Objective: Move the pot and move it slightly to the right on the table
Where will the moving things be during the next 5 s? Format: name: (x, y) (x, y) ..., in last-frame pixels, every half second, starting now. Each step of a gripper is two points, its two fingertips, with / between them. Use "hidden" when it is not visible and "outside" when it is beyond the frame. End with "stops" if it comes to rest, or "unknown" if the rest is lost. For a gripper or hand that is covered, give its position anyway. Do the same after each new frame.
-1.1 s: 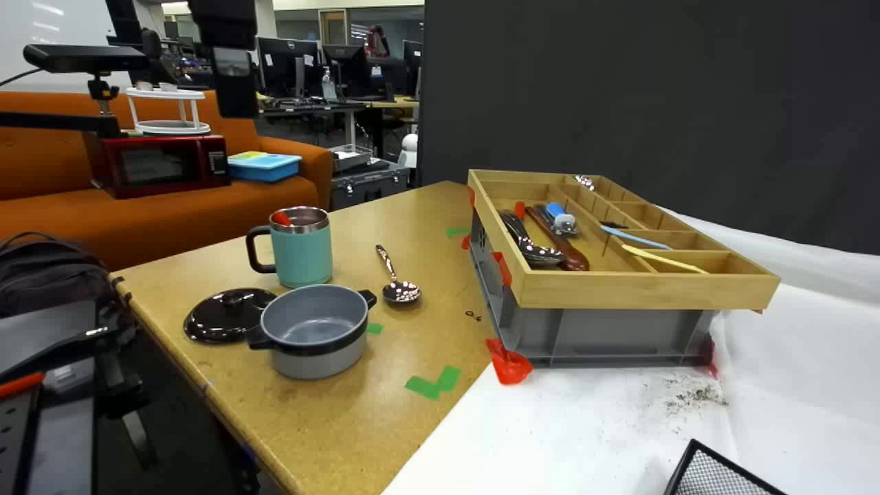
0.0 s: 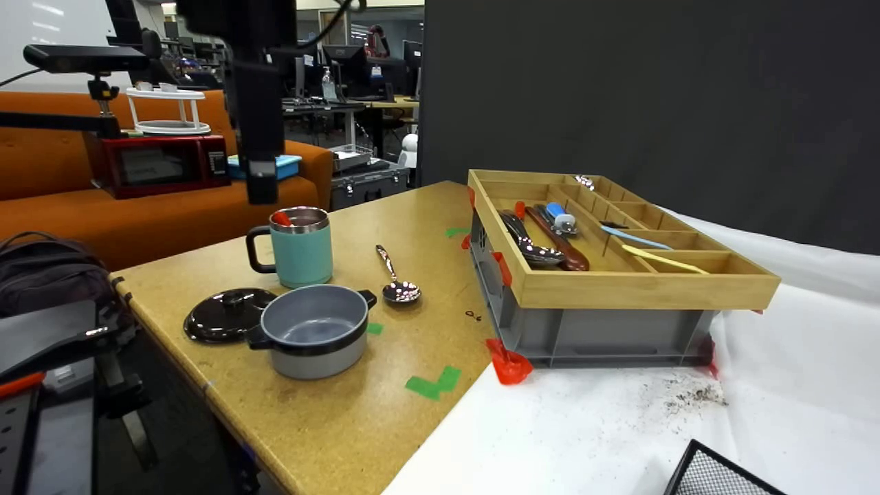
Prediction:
gray pot with black handles: (314, 331) (314, 331) (314, 331) (314, 331) (314, 331) (343, 325) (387, 335) (404, 346) (411, 357) (418, 367) (422, 363)
gripper: (269, 201)/(254, 172) (311, 289)/(296, 244) (324, 343)/(307, 294) (335, 379)/(319, 335) (343, 372)/(334, 353) (358, 360)/(357, 358) (407, 368)/(406, 365) (383, 404)/(383, 401) (381, 387)/(382, 383) (395, 417)/(396, 413) (405, 411)/(407, 404)

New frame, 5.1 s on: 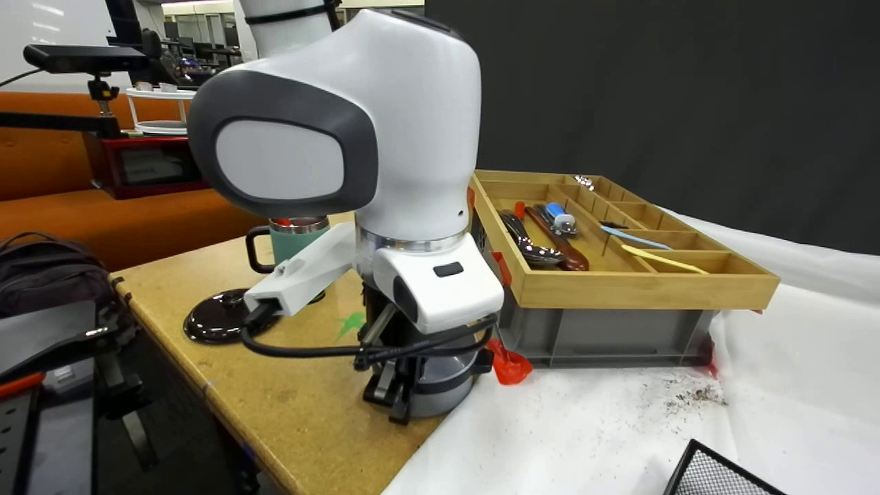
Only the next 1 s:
gripper: (400, 419)/(407, 402) (393, 433)/(414, 382) (378, 398)/(406, 338)

